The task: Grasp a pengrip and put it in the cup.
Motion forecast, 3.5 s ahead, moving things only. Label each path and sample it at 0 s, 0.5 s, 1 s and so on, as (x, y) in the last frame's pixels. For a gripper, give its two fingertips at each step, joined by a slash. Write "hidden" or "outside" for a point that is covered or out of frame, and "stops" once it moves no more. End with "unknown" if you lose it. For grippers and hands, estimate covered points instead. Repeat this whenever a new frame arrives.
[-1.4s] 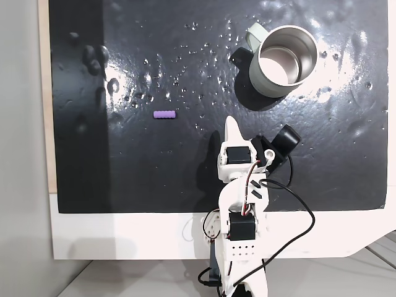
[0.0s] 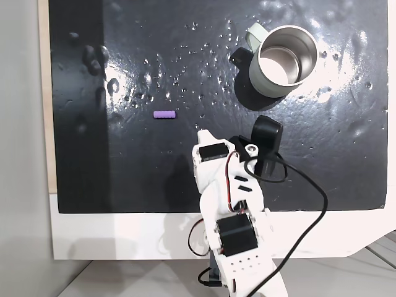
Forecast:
purple pengrip: (165, 114) (165, 114) hidden hidden hidden hidden hidden (249, 58)
gripper: (204, 129)/(204, 129) (179, 109)/(179, 109) (173, 113)/(175, 96) (163, 122)/(163, 106) (164, 124)/(165, 111) (165, 120)/(165, 120) (159, 99)/(159, 98) (231, 57)/(232, 55)

